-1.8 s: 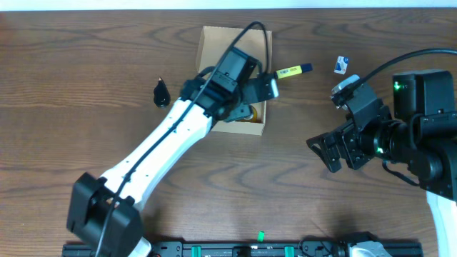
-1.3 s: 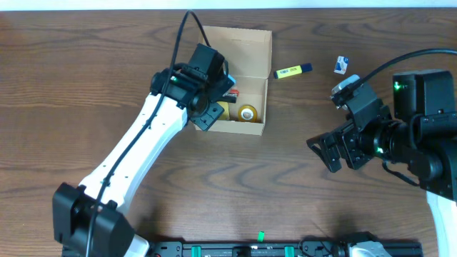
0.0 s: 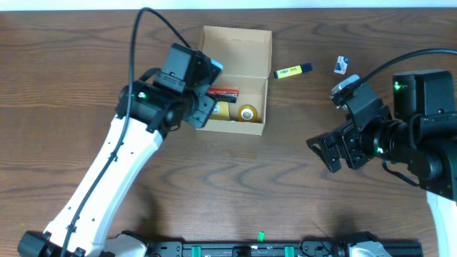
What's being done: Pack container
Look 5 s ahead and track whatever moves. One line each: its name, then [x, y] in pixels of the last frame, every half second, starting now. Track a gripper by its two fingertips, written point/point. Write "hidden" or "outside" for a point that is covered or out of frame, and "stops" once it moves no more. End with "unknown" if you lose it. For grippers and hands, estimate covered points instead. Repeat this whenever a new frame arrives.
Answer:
robot's left gripper: [190, 95]/[209, 107] [154, 82]/[178, 90] [152, 83]/[175, 89] [152, 83]/[176, 89] [153, 83]/[178, 89] [151, 83]/[180, 90] stops
robot's right gripper: [310, 143]/[345, 119] [310, 143]/[345, 119] [309, 140]/[345, 116] [306, 82]/[347, 70] [311, 51]/[348, 51] [325, 48]/[358, 53] [327, 44]/[357, 54] [324, 53]/[351, 63] [329, 58]/[347, 66] [335, 63]/[344, 66] [336, 67]/[343, 70]

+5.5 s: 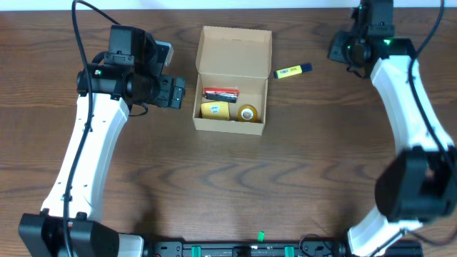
small blue and white packet: hidden [256, 71] [249, 78] [245, 82] [245, 83] [250, 82] [248, 88] [250, 94] [251, 100] stops
robot's left gripper: [149, 85]/[183, 93] [149, 85]/[183, 93] [149, 85]/[183, 93] [149, 89]/[183, 97] [149, 91]/[182, 98] [149, 91]/[182, 98] [149, 91]/[182, 98] [149, 91]/[182, 98] [149, 91]/[182, 98] [146, 83]/[180, 95] [137, 84]/[169, 89]
robot's right gripper: [333, 47]/[341, 49] [266, 71]/[274, 67] [249, 87]/[254, 81] [246, 87]/[250, 80] [247, 88]/[250, 81] [250, 87]/[253, 80] [249, 93]/[251, 86] [249, 96]/[252, 82] [247, 85]/[254, 67] [262, 76]/[285, 48] [282, 67]/[309, 43]

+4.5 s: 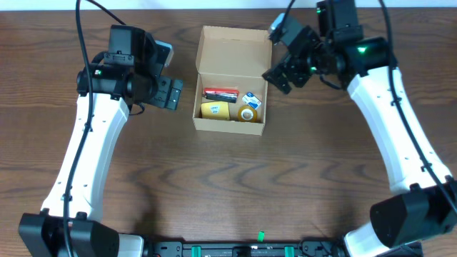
robot's left gripper: [145, 82]/[178, 93] [138, 84]/[170, 89] [141, 87]/[171, 86] [142, 92]/[171, 89] [143, 97]/[169, 94] [148, 98]/[169, 95] [152, 97]/[165, 95] [151, 95]/[164, 94] [178, 60]/[191, 69] [216, 72]/[221, 87] [219, 87]/[220, 101]
robot's right gripper: [264, 76]/[288, 48] [282, 66]/[309, 42] [282, 66]/[309, 42] [282, 69]/[309, 45] [282, 69]/[309, 45] [282, 69]/[309, 45] [282, 69]/[309, 45] [289, 68]/[318, 45] [294, 82]/[322, 56] [310, 97]/[340, 65] [311, 97]/[341, 65]

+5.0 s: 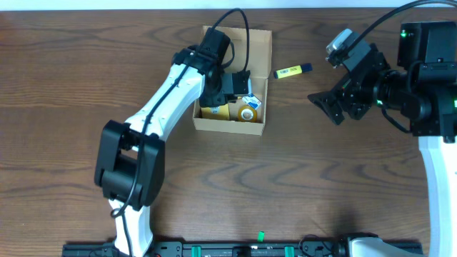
robot's left gripper: [219, 87]/[220, 101] [220, 84]/[221, 97] [220, 81]/[221, 101] [219, 65]/[223, 88] [187, 36]/[202, 62] [134, 29]/[169, 52] stops
robot's right gripper: [311, 97]/[341, 65] [311, 97]/[341, 65] [311, 97]/[341, 64] [311, 91]/[342, 57] [306, 51]/[342, 41] [298, 55]/[320, 72] [290, 50]/[309, 71] [287, 51]/[303, 72] [285, 60]/[300, 81] [287, 67]/[301, 88] [294, 73]/[306, 89]

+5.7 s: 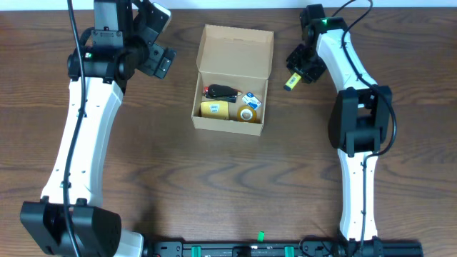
yellow highlighter with dark blue cap: [298, 75] [302, 75] [296, 63] [263, 68] [230, 97] [226, 111] [226, 115] stops
robot's left gripper: [134, 33]/[168, 54] [134, 33]/[168, 53] [126, 24]/[162, 43] [88, 28]/[128, 35] [78, 30]/[119, 35] [78, 30]/[119, 35] [78, 30]/[119, 35] [94, 27]/[115, 31] [123, 28]/[124, 28] [155, 39]/[156, 38] [183, 42]/[183, 42]
robot's right gripper: [295, 73]/[304, 80] [300, 80]/[304, 83] [298, 60]/[304, 60] [253, 63]/[257, 60] [228, 108]/[229, 103] [227, 112]/[227, 106] [227, 117]/[227, 102] [229, 89]/[229, 89] [268, 47]/[268, 47] [300, 40]/[300, 40] [295, 58]/[295, 58]

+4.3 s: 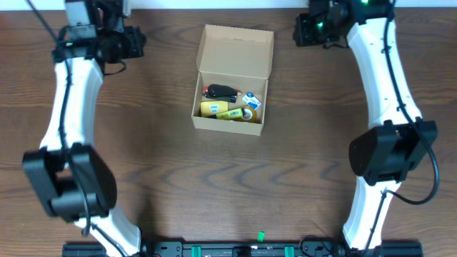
cardboard box with hinged lid: [233, 81] [233, 81] [233, 81] [232, 79] [231, 77] [231, 86] [231, 97] [230, 101] stops
robot's left gripper: [144, 38]/[145, 38] [171, 41]/[171, 41] [192, 51]/[192, 51] [204, 53]/[204, 53] [200, 45]/[200, 45] [197, 38]/[198, 38] [197, 60]/[197, 60] [186, 57]/[186, 57] [176, 66]/[176, 66] [189, 87]/[190, 87] [197, 103]/[197, 104]
robot's right gripper: [295, 37]/[295, 37] [298, 52]/[298, 52] [287, 61]/[287, 61] [267, 56]/[267, 56] [263, 41]/[263, 41] [259, 40]/[259, 40] [244, 60]/[244, 60] [250, 60]/[250, 60] [269, 34]/[269, 34] [265, 84]/[265, 84] [265, 113]/[265, 113]

